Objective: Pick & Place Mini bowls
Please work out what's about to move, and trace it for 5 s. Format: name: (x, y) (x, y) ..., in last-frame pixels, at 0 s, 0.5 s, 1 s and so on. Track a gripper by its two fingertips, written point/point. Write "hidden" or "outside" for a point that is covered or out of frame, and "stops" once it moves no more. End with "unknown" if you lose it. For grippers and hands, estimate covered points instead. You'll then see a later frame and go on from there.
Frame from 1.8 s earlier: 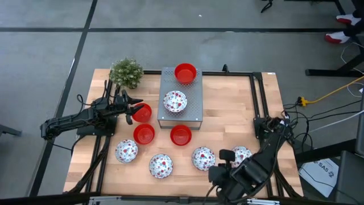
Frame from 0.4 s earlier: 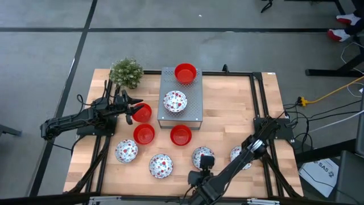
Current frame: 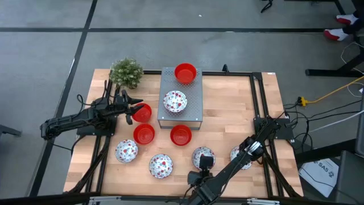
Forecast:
white floral patterned bowl: (203, 158) (203, 158) (202, 159) (202, 162) (200, 163) (197, 158) (189, 142) (178, 123) (171, 105) (173, 99) (175, 99)
robot's right gripper: (201, 174)/(202, 165) (201, 171)/(202, 167) (202, 172)/(202, 170) (203, 173)/(203, 173) (200, 175)/(200, 175) (197, 172)/(197, 171) (191, 153)/(191, 153) (180, 134)/(180, 134) (173, 115)/(173, 114) (176, 106)/(176, 106) (178, 110)/(178, 109)

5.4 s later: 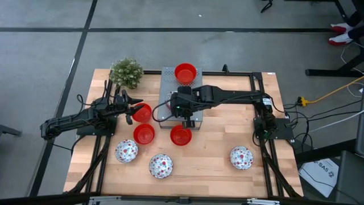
white floral patterned bowl: (241, 158) (241, 158) (241, 158) (241, 158) (241, 158) (241, 158) (241, 158) (240, 157) (237, 156) (233, 155) (230, 150)
robot's right gripper: (179, 110)/(179, 108) (179, 109)/(178, 107) (178, 114)/(177, 107) (181, 133)/(180, 125) (192, 162)/(191, 154) (211, 177)/(213, 170) (227, 169)/(230, 163) (230, 168)/(233, 162) (231, 168)/(233, 162) (230, 165)/(230, 165) (224, 162)/(224, 161)

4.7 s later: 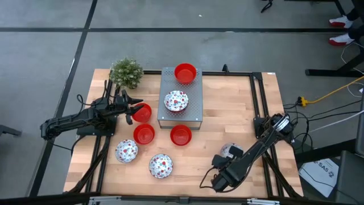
white floral patterned bowl: (232, 154) (229, 147) (226, 138) (218, 118) (209, 101) (199, 93) (190, 91) (181, 96) (178, 97) stops
robot's right gripper: (226, 165)/(227, 164) (222, 158)/(222, 158) (220, 149)/(220, 149) (214, 129)/(214, 129) (205, 112)/(205, 111) (197, 103)/(197, 103) (189, 103)/(189, 103) (183, 107)/(183, 107) (182, 108)/(181, 106) (181, 106)/(181, 105) (182, 106)/(181, 101)

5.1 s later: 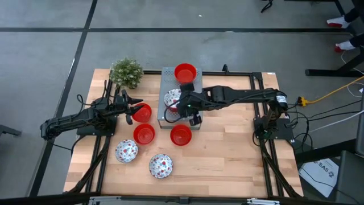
red bowl: (181, 135) (181, 135) (181, 135) (181, 135) (181, 135) (181, 135) (181, 135) (181, 135) (181, 135) (182, 139) (183, 145)
robot's right gripper: (182, 106)/(181, 100) (180, 105)/(179, 97) (181, 108)/(180, 102) (178, 119)/(177, 111) (183, 141)/(182, 133) (185, 162)/(184, 155) (184, 161)/(182, 154) (181, 151)/(180, 145) (180, 149)/(180, 143) (180, 149)/(180, 148) (183, 159)/(183, 159)

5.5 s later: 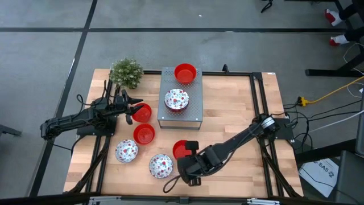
red bowl: (184, 151) (174, 152) (163, 140) (162, 106) (171, 71) (183, 61) (185, 65) hidden (185, 73) stops
robot's right gripper: (184, 163)/(184, 163) (178, 167)/(178, 167) (169, 154)/(169, 154) (164, 122)/(164, 122) (173, 79)/(173, 79) (182, 69)/(182, 69) (184, 76)/(184, 76) (183, 79)/(183, 78) (183, 80)/(184, 75) (181, 86)/(182, 80) (178, 107)/(178, 100)

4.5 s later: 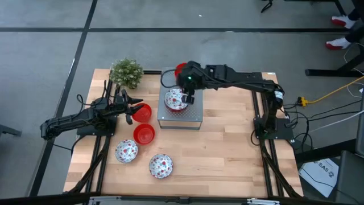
white floral patterned bowl: (161, 166) (161, 166) (161, 166) (161, 166) (161, 166) (161, 166) (161, 166) (161, 166) (162, 164) (163, 161) (167, 159)
robot's right gripper: (181, 86)/(182, 80) (178, 107)/(178, 100) (180, 140)/(178, 133) (179, 161)/(176, 155) (178, 169)/(175, 163) (176, 174)/(172, 168) (171, 177)/(167, 172) (168, 177)/(165, 173) (170, 173)/(167, 170) (169, 169)/(169, 168) (172, 168)/(172, 168)

